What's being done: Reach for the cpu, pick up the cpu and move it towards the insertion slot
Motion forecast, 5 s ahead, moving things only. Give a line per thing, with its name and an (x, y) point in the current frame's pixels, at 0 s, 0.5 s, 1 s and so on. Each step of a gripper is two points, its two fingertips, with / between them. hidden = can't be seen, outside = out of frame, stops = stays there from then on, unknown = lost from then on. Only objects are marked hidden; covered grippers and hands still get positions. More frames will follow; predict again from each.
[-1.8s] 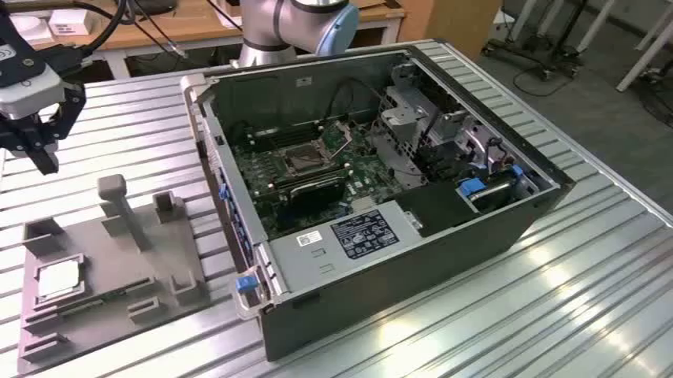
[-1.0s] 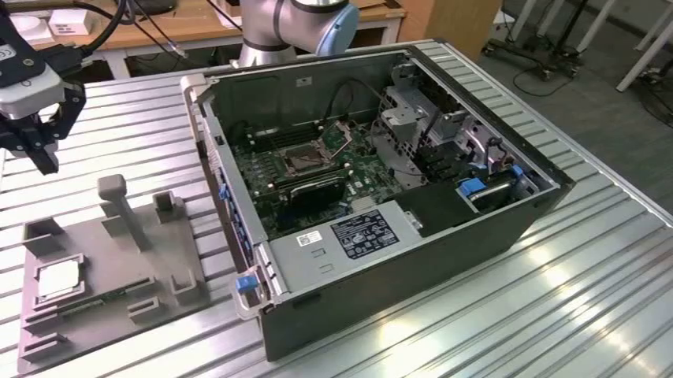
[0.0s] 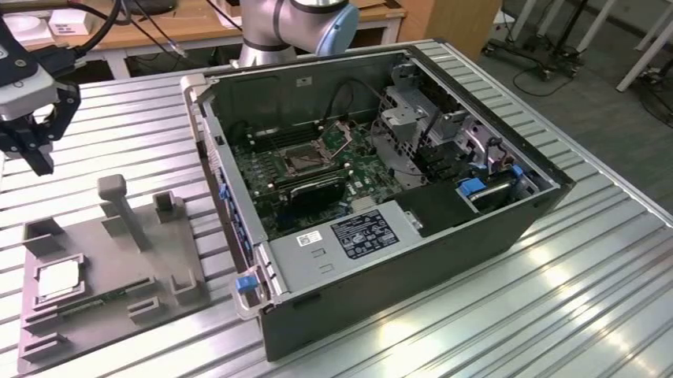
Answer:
black two-finger gripper: (0, 183)/(46, 173) (0, 185)/(38, 175) (0, 187)/(33, 177) (0, 189)/(30, 178) (0, 190)/(27, 178) (0, 194)/(17, 182) (0, 199)/(7, 186) (0, 202)/(1, 188) (0, 206)/(2, 190) (0, 209)/(14, 193) (0, 214)/(24, 197)

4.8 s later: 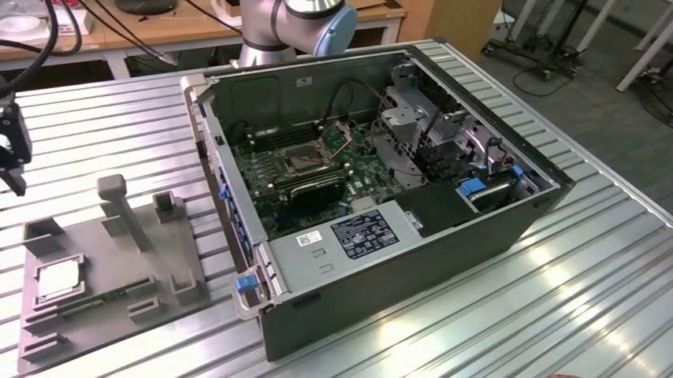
black two-finger gripper: (0, 211)/(22, 194) (0, 220)/(27, 202) (0, 228)/(32, 210) (0, 236)/(36, 217) (0, 242)/(40, 223) (0, 247)/(44, 228) (0, 252)/(48, 233) (0, 257)/(52, 238) (0, 264)/(55, 245) (0, 270)/(57, 249) (0, 272)/(59, 251)

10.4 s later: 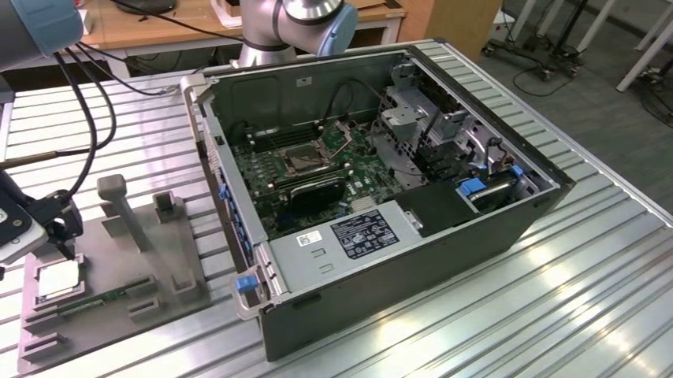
black two-finger gripper: (3, 279)/(71, 258) (4, 281)/(72, 260) (6, 282)/(76, 261) (11, 284)/(79, 263) (15, 287)/(83, 266) (19, 290)/(86, 269) (20, 291)/(87, 270) (21, 291)/(88, 270) (24, 292)/(90, 271) (27, 294)/(91, 273) (30, 295)/(90, 275)

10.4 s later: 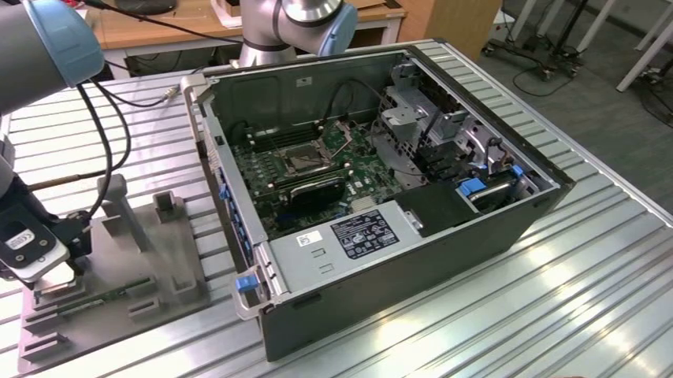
silver square CPU: (54, 274) (54, 274) (52, 273) (50, 270) (48, 268) (46, 266) (43, 262) (39, 258) (35, 254) (31, 250) (26, 246)
black two-finger gripper: (32, 288)/(79, 273) (32, 288)/(79, 273) (30, 286)/(78, 272) (28, 284)/(77, 270) (25, 281)/(75, 268) (23, 279)/(73, 265) (19, 276)/(70, 262) (15, 273)/(66, 258) (10, 269)/(62, 254) (6, 265)/(58, 250) (2, 260)/(55, 246)

